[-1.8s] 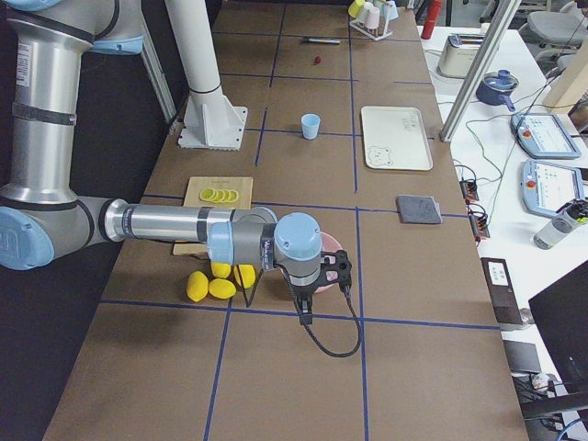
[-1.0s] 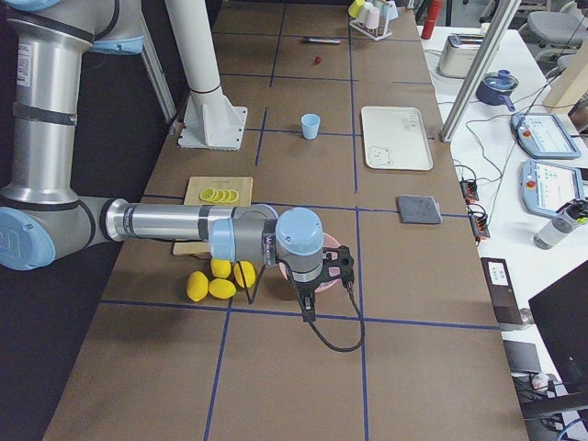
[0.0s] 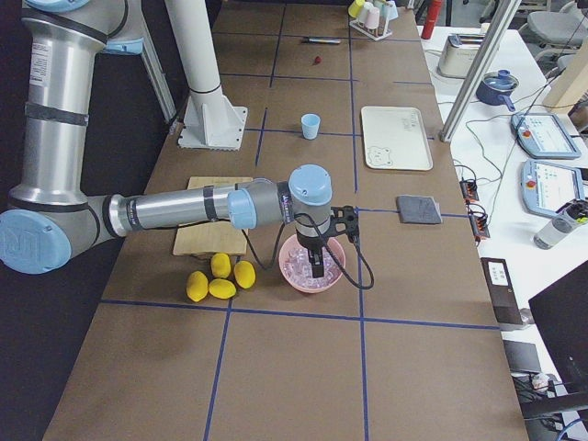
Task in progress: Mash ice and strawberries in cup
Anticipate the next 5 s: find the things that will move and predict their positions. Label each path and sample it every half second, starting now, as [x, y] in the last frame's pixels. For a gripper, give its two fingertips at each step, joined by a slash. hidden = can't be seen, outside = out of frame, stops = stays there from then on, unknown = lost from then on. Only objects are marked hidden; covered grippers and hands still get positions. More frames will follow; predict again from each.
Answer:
robot's right gripper: [312, 244]/[317, 273] [308, 242]/[313, 265] [304, 252]/[309, 270] [303, 258]/[308, 275] [304, 263]/[309, 279] stops

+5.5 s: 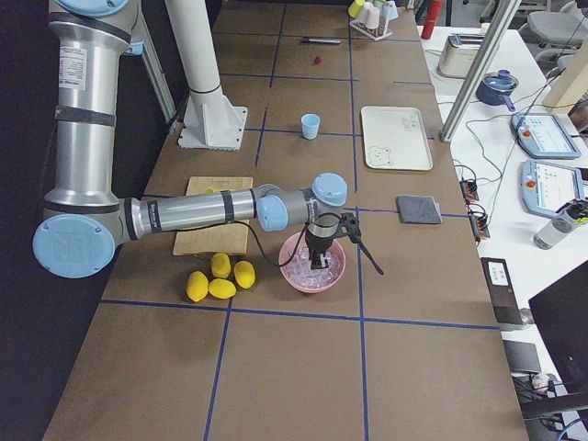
clear ice cube: [320, 266] [327, 217] [335, 163] [326, 127] [319, 113] [313, 113] hidden hidden hidden hidden hidden
robot's right gripper: [312, 260]/[314, 266] [320, 214]/[322, 220] [333, 156]/[335, 161] [326, 117]/[327, 121] [317, 108]/[317, 112] [312, 109]/[312, 113] [310, 112]/[310, 115] [310, 110]/[310, 118] [311, 105]/[310, 119] [320, 107]/[318, 123] [322, 126]/[322, 145]

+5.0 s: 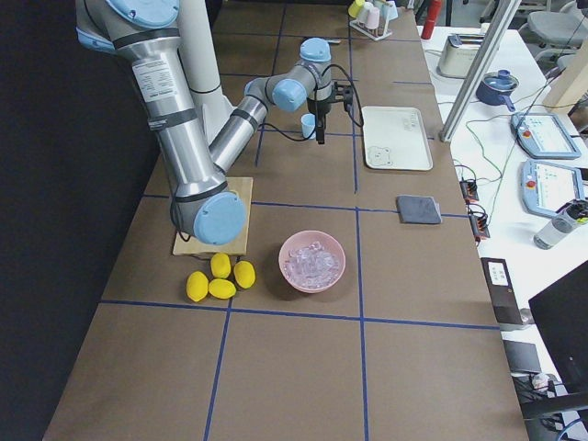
robot's right gripper: [323, 124]/[322, 144] [313, 166]/[313, 188] [307, 205]/[307, 229] [309, 226]/[307, 251] [313, 236]/[311, 261] [314, 241]/[313, 264] [309, 243]/[307, 265] [306, 245]/[304, 266] stops

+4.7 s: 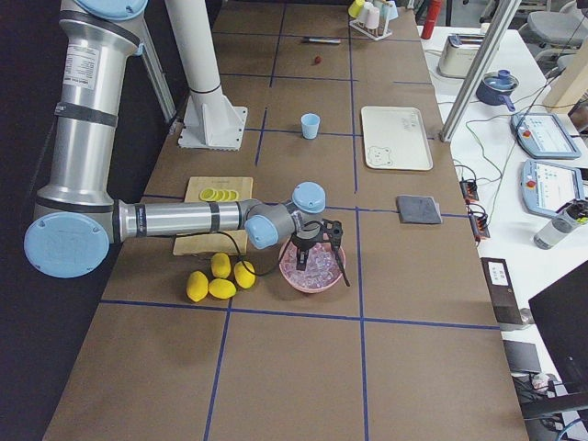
clear ice cube: [304, 266] [305, 262] [307, 250] [309, 233] [317, 209] [314, 166] [311, 122] [310, 111] [309, 110] [310, 111] hidden
robot's right gripper: [303, 248]/[301, 267] [303, 248]/[301, 265] [300, 255]/[300, 261] [300, 236]/[299, 243] [314, 206]/[314, 213] [327, 157]/[327, 163] [311, 118]/[311, 122] [303, 109]/[303, 113] stops

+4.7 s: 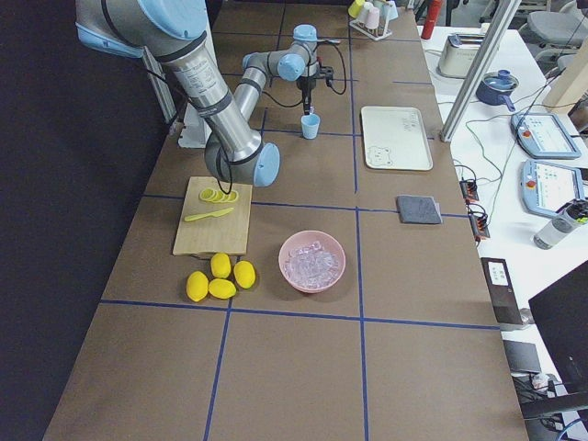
robot's right gripper: [307, 111]/[307, 115] [307, 109]/[307, 116] [306, 105]/[307, 117] [312, 97]/[312, 112] [321, 109]/[321, 127] [322, 149]/[326, 169] [320, 191]/[326, 213] [317, 220]/[320, 244] [317, 242]/[319, 267] [322, 245]/[324, 269] [321, 249]/[323, 271]

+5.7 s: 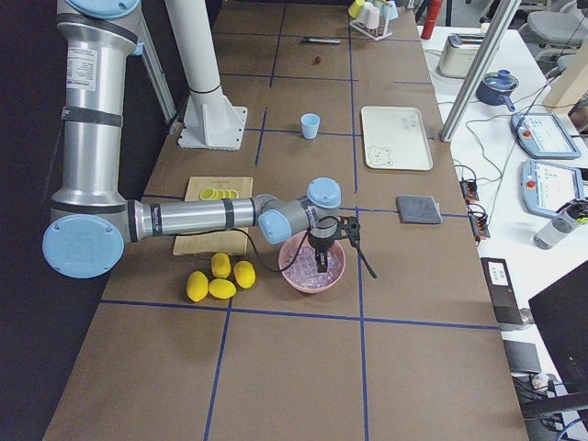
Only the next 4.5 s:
clear ice cube: [319, 274] [319, 274] [319, 274] [319, 270] [318, 266] [320, 254] [334, 209] [334, 168] [318, 135] [310, 117]
robot's right gripper: [319, 253]/[320, 271] [317, 255]/[319, 272] [316, 258]/[317, 274] [315, 258]/[317, 274] [315, 260]/[316, 271] [315, 252]/[315, 258] [326, 214]/[326, 220] [337, 153]/[338, 158] [320, 122]/[320, 126] [305, 113]/[305, 117]

